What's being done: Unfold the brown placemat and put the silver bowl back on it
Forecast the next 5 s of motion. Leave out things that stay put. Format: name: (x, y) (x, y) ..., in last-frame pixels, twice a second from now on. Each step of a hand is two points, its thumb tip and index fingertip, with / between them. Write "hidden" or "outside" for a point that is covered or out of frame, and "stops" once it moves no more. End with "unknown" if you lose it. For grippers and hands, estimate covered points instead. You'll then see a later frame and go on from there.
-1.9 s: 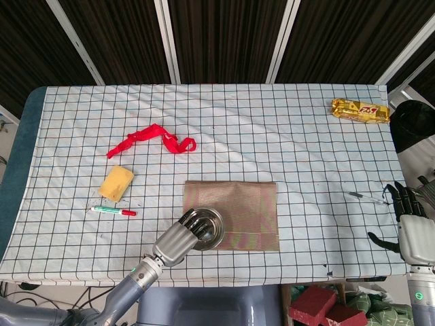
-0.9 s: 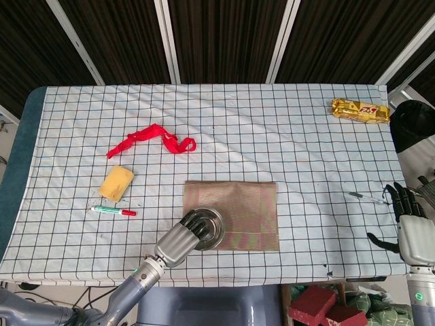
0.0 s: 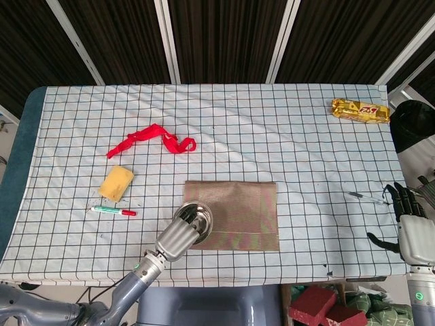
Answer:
silver bowl: (192, 222) (166, 202) (108, 213) (94, 217) (86, 227) (85, 233) stops
left robot hand: (192, 237)/(198, 227) (165, 218)/(170, 206) (111, 230)/(119, 220) (95, 233)/(102, 223) (80, 247)/(93, 226) (92, 249)/(111, 220) (139, 249)/(156, 228) (173, 248)/(186, 234) (178, 244)/(191, 232) (181, 243)/(193, 233) (184, 242)/(194, 233)

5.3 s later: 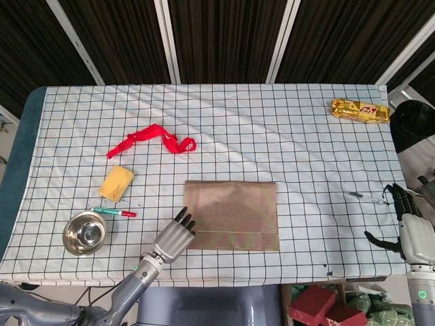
brown placemat: (230, 216) (229, 216) (223, 219) (210, 227) (205, 228) (204, 223) (205, 210) (205, 203) (206, 200) stops
left robot hand: (185, 241)/(195, 232) (185, 240)/(195, 233) (176, 241)/(185, 234) (161, 247)/(169, 240) (160, 234)/(165, 225) (166, 194)/(169, 187) (169, 155)/(169, 150) (165, 156)/(157, 124) (152, 163)/(143, 121) (103, 201)/(96, 155) (57, 238)/(52, 189)
right robot hand: (365, 232)/(387, 185) (365, 232)/(387, 185) (364, 233)/(387, 185) (365, 233)/(387, 185) (366, 232)/(388, 185) (367, 232)/(390, 186) (369, 232)/(392, 186) (370, 232)/(393, 185) (369, 233)/(391, 186) (366, 236)/(385, 188) (355, 244)/(366, 196)

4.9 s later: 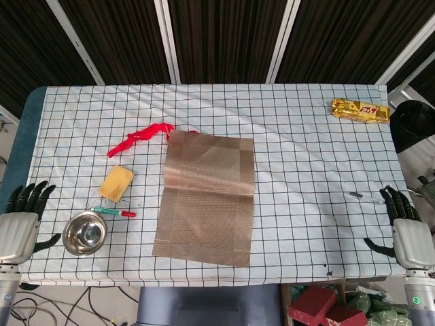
brown placemat: (207, 199) (207, 199) (207, 199) (207, 199) (207, 199) (207, 199) (207, 199) (206, 198) (207, 198) (209, 199) (225, 202)
left robot hand: (60, 235)/(55, 186) (51, 243)/(44, 195) (46, 238)/(35, 188) (43, 235)/(30, 185) stops
right robot hand: (364, 238)/(381, 190) (327, 257)/(323, 212) (274, 267)/(262, 224) (256, 274)/(244, 234) (249, 272)/(238, 234) (246, 270)/(236, 233) (245, 266)/(235, 233) (246, 260)/(238, 238) (246, 257)/(244, 243) (250, 257)/(249, 243) (281, 238)/(282, 225)

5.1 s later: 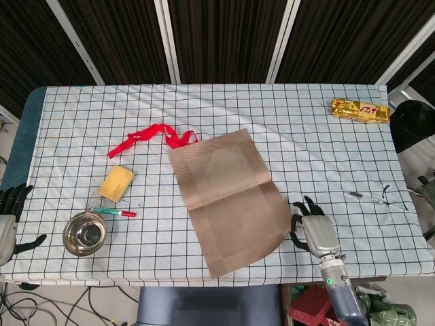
brown placemat: (230, 202) (239, 196) (246, 190) (241, 183) (245, 185) stops
left robot hand: (46, 236)/(33, 186) (46, 235)/(32, 185) (43, 234)/(29, 185) (43, 235)/(28, 186) (50, 238)/(37, 189) (65, 238)/(62, 188) (107, 218)/(120, 174) (139, 195)/(157, 160) (156, 180)/(171, 152) (167, 172)/(180, 148) (174, 173)/(187, 154)
right robot hand: (292, 231)/(294, 219) (304, 207)/(305, 194) (315, 192)/(313, 178) (304, 179)/(302, 164) (317, 194)/(316, 149) (359, 225)/(374, 175) (380, 240)/(400, 191) (383, 239)/(406, 190) stops

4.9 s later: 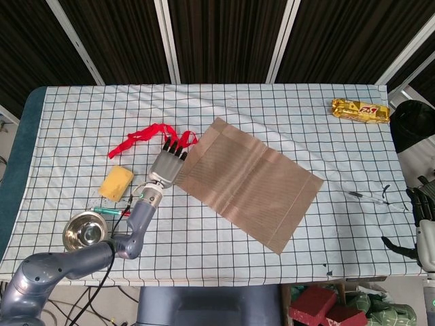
brown placemat: (245, 185) (245, 185) (246, 185) (247, 186) (247, 187) (235, 190) (222, 199) (220, 211) (222, 214) stops
red ribbon: (156, 139) (156, 139) (156, 139) (156, 139) (156, 139) (151, 139) (146, 141) (143, 144) stops
left robot hand: (173, 173)/(186, 153) (176, 174)/(189, 157) (181, 173)/(190, 162) (185, 173)/(194, 164) (184, 173)/(193, 165) (172, 180)/(180, 170) (161, 205)/(169, 195) (167, 238)/(174, 229) (167, 245)/(179, 228) (140, 257)/(156, 231) (102, 271)/(119, 239)

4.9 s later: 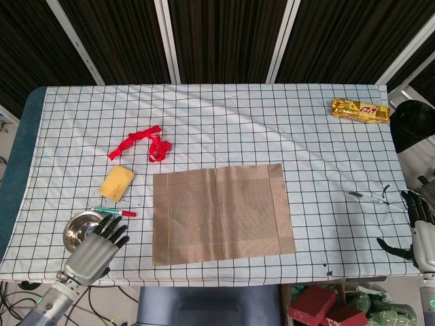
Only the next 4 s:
silver bowl: (85, 234) (86, 234) (86, 234) (86, 233) (104, 223) (143, 214) (197, 206) (222, 209) (210, 217)
left robot hand: (109, 270)/(128, 238) (73, 276)/(80, 242) (80, 269)/(82, 239) (93, 251)/(96, 230) (102, 241)/(107, 227) (135, 225)/(141, 211) (186, 215)/(194, 200) (212, 219)/(219, 205) (165, 226)/(183, 192)

